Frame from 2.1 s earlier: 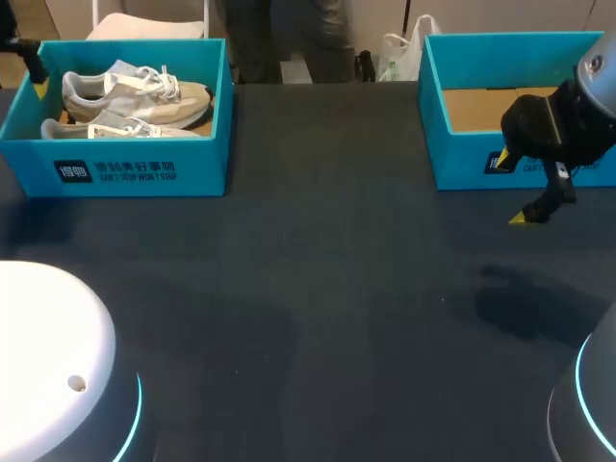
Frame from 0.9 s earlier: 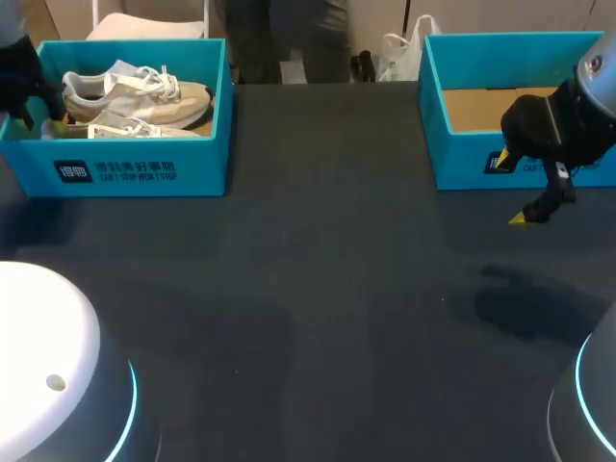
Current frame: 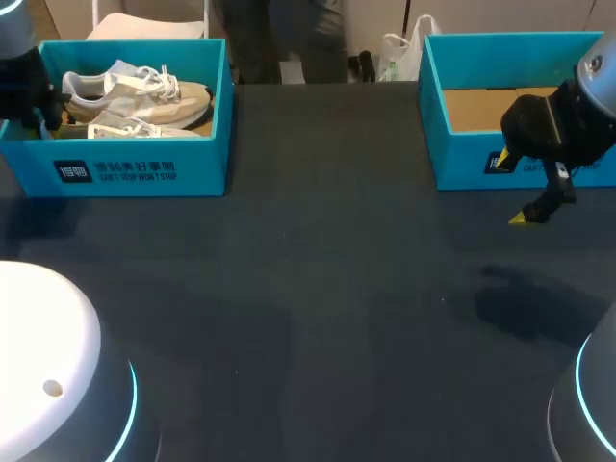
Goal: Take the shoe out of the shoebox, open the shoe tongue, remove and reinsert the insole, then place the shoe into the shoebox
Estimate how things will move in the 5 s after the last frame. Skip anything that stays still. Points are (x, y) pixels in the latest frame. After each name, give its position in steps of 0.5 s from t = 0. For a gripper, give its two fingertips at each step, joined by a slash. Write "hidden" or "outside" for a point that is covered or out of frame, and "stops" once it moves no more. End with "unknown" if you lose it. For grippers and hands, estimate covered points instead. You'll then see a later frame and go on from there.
white sneaker with black logo: (122, 142) (119, 133) (111, 116) (100, 95) (88, 74) (90, 66) (109, 81) (150, 113) (201, 149) (253, 184) (299, 218)
robot's left gripper: (54, 139)/(44, 138) (48, 137)/(43, 136) (32, 116)/(28, 115) (18, 82)/(14, 81) outside (0, 49)/outside (19, 62)/(15, 61) (61, 95)/(56, 93) (110, 133)/(105, 131) (159, 171)/(154, 169) (208, 204)/(203, 202)

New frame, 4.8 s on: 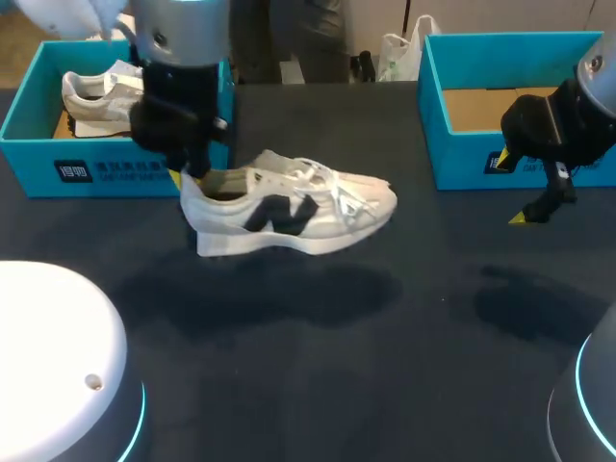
white sneaker with black logo: (284, 206) (314, 239) (314, 274) (314, 290) stops
robot's left gripper: (191, 190)/(185, 188) (225, 223)/(219, 221) (229, 257)/(223, 255) (232, 274)/(227, 272) (239, 283)/(223, 276) (261, 261)/(209, 252) (227, 254)/(171, 260) (217, 250)/(161, 259) (201, 221)/(149, 246) (179, 209)/(138, 246) (159, 222)/(128, 261)

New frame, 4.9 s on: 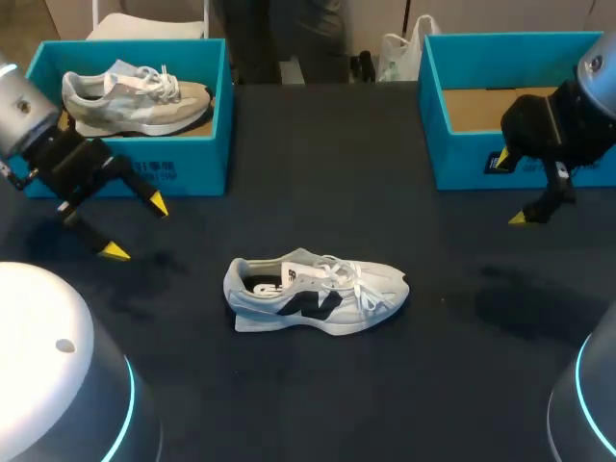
robot's left gripper: (162, 219)/(129, 257) (146, 238)/(123, 277) (141, 254)/(126, 295) (138, 262)/(127, 304) (136, 266)/(127, 309) (137, 266)/(127, 308) (157, 269)/(150, 311) (188, 270)/(183, 312) (218, 275)/(214, 317) (237, 278)/(235, 321) (246, 277)/(245, 318)

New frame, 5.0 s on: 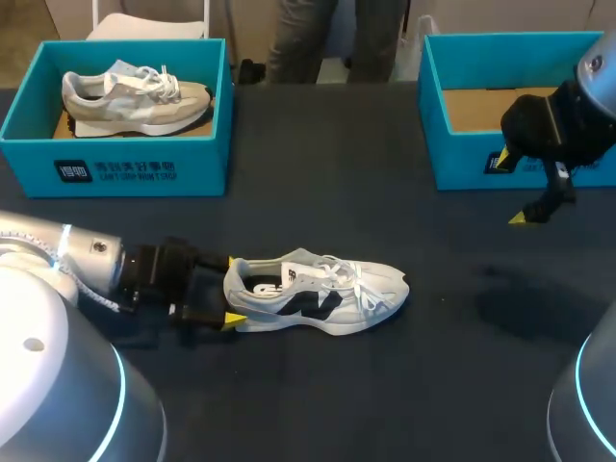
robot's right gripper: (515, 223)/(503, 173) (515, 223)/(503, 173) (515, 223)/(503, 173) (515, 223)/(503, 173) (517, 222)/(508, 173) (461, 192)/(480, 152) (380, 217)/(418, 180) (327, 237)/(367, 204) (317, 236)/(356, 202) (296, 232)/(347, 209) (266, 240)/(324, 227)

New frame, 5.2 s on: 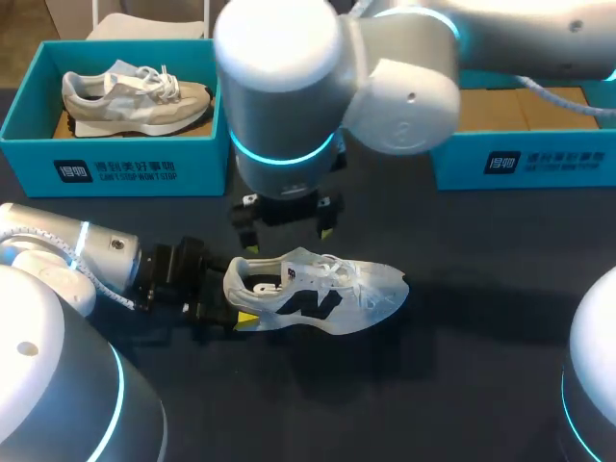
robot's right gripper: (258, 249)/(316, 237) (241, 266)/(297, 259) (240, 263)/(295, 257) (236, 271)/(292, 266) (247, 284)/(300, 275) (269, 284)/(321, 275) (281, 285)/(331, 274) (286, 289)/(334, 275) (293, 286)/(341, 271) (313, 273)/(333, 268) (336, 263)/(338, 263)

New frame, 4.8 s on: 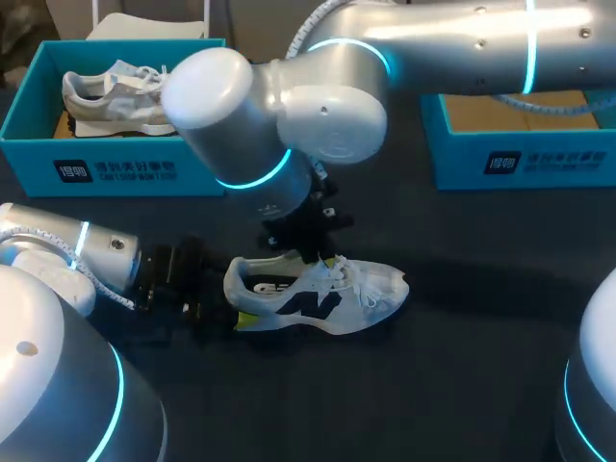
robot's right gripper: (326, 266)/(327, 266) (362, 256)/(363, 256) (385, 268)/(386, 268) (381, 278)/(407, 278) (351, 251)/(405, 246) (314, 221)/(366, 200) (273, 221)/(313, 180) (265, 245)/(275, 218) (274, 257)/(274, 257) (271, 271)/(271, 271) (275, 277)/(275, 277)

